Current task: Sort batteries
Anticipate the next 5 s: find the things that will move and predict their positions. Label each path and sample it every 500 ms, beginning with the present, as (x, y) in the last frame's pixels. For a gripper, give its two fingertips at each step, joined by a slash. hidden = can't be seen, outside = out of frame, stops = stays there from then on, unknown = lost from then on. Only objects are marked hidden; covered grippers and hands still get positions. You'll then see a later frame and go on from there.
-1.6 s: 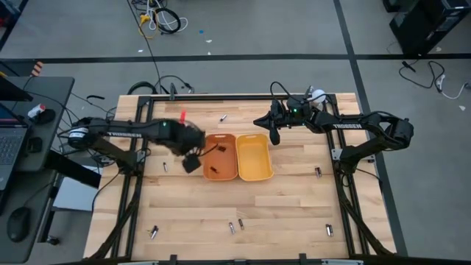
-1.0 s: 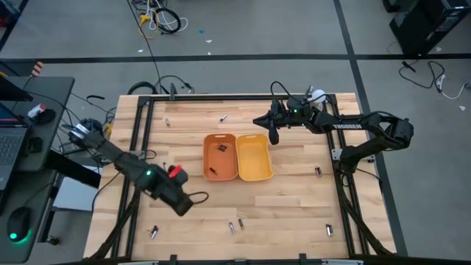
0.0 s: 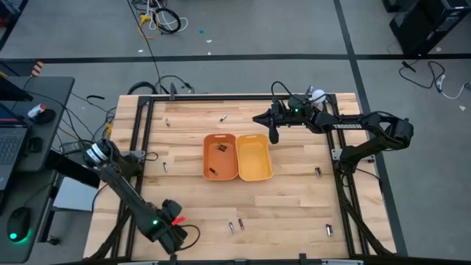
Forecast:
robot's left gripper: (161, 224)/(169, 230) (147, 228)/(155, 234) (147, 229)/(151, 232) (148, 227)/(152, 230) (152, 219)/(156, 223) (144, 224)/(149, 227) stops

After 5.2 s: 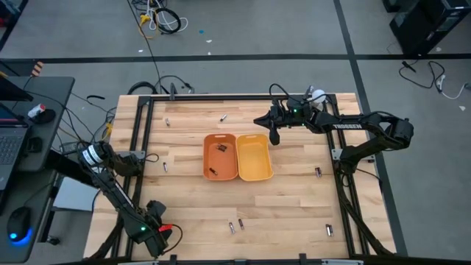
robot's left gripper: (144, 225)/(149, 229) (146, 227)/(151, 231) (148, 227)/(153, 231) (153, 226)/(157, 229) (155, 226)/(158, 228) (155, 225)/(157, 226) (165, 213)/(167, 215) (186, 177)/(187, 178) (214, 153)/(215, 155) (231, 147)/(232, 148) (228, 146)/(229, 148)
robot's right gripper: (254, 122)/(254, 122) (254, 122)/(254, 122) (254, 123)/(254, 122) (254, 123)/(254, 122) (254, 123)/(254, 122) (254, 123)/(254, 122) (254, 122)/(254, 121) (254, 120)/(254, 119) (254, 121)/(255, 120) (262, 121)/(263, 119) (267, 121)/(269, 117)

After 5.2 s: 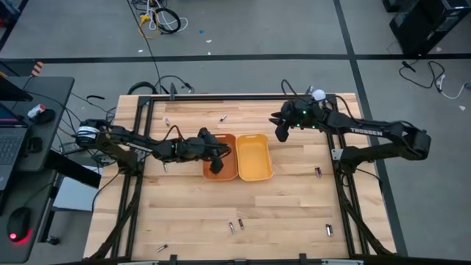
silver battery: (317, 172) (317, 172) (317, 172) (317, 172) (317, 172) (317, 172) (315, 174) (297, 181) (278, 189) (264, 195) (253, 200)
robot's left gripper: (228, 145)/(230, 148) (231, 139)/(235, 148) (234, 133)/(236, 143) (226, 135)/(229, 144) (224, 134)/(227, 143) stops
robot's right gripper: (269, 120)/(271, 116) (281, 133)/(284, 130) (305, 151)/(309, 149) (314, 164)/(318, 162) (315, 170)/(317, 168) (318, 171)/(319, 170) (316, 173)/(317, 172) (300, 171)/(301, 169) (284, 182)/(289, 177) (287, 180)/(292, 174) (307, 177)/(310, 173)

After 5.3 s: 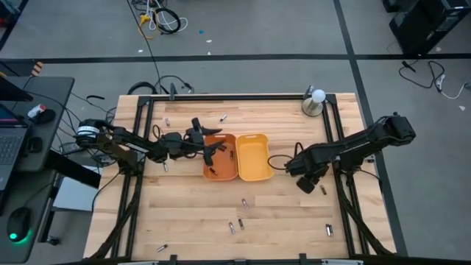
silver battery: (245, 204) (241, 206) (236, 208) stops
black battery: (323, 190) hidden hidden hidden hidden hidden hidden hidden hidden (323, 175) hidden
robot's left gripper: (222, 130)/(226, 139) (223, 127)/(227, 136) (223, 127)/(227, 136) (223, 127)/(227, 136) (225, 124)/(228, 134) (225, 125)/(229, 134) (226, 124)/(230, 134) stops
robot's right gripper: (315, 180)/(319, 176) (327, 188)/(330, 182) (322, 187)/(326, 182) (326, 190)/(330, 185) (334, 194)/(335, 187) (336, 192)/(337, 185) (334, 187)/(331, 177) (331, 179)/(330, 164) (328, 180)/(328, 167) (315, 183)/(318, 172) (326, 184)/(327, 173)

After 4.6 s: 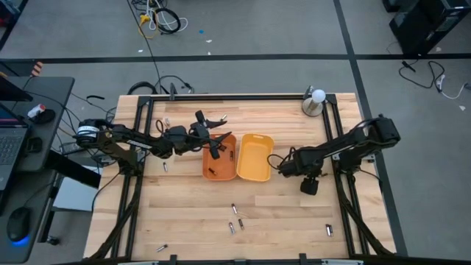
black battery: (323, 175) hidden hidden hidden hidden hidden (222, 160) (222, 163) (226, 167) (229, 170) (229, 171)
robot's left gripper: (227, 122)/(231, 131) (227, 121)/(231, 131) (227, 121)/(231, 130) (231, 122)/(234, 132) (233, 123)/(237, 132) (221, 118)/(225, 127) (213, 130)/(217, 138) (209, 140)/(212, 149) (215, 140)/(218, 150) (219, 138)/(221, 148) (219, 131)/(222, 141)
robot's right gripper: (315, 183)/(318, 172) (326, 184)/(326, 174) (325, 178)/(325, 177) (324, 175)/(324, 175) (280, 167)/(280, 167) (231, 145)/(231, 144) (224, 152)/(225, 145) (260, 169)/(262, 161) (301, 210)/(305, 204) (323, 229)/(327, 223) (329, 237)/(334, 233)

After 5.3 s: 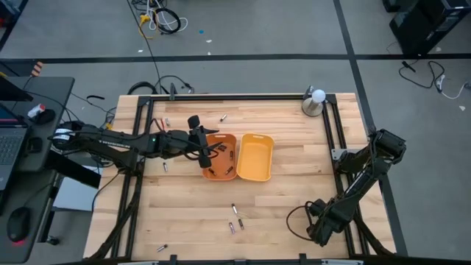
silver battery: hidden hidden hidden hidden hidden (283, 231) (264, 231) (248, 230) (243, 230) (246, 230) (247, 230)
robot's left gripper: (219, 131)/(222, 141) (219, 131)/(222, 141) (219, 132)/(222, 141) (219, 132)/(222, 142) (219, 132)/(222, 141) (219, 132)/(222, 141) (219, 131)/(222, 141) (218, 131)/(221, 141) (217, 132)/(220, 142) (217, 133)/(219, 142) (207, 137)/(210, 146)
robot's right gripper: (331, 232)/(336, 228) (332, 233)/(337, 230) (334, 234)/(339, 231) (337, 236)/(342, 233) (329, 239)/(334, 237) (328, 236)/(333, 234) (319, 210)/(322, 206) (297, 195)/(298, 189) (296, 190)/(296, 185) (294, 188)/(294, 187) (258, 185)/(258, 184)

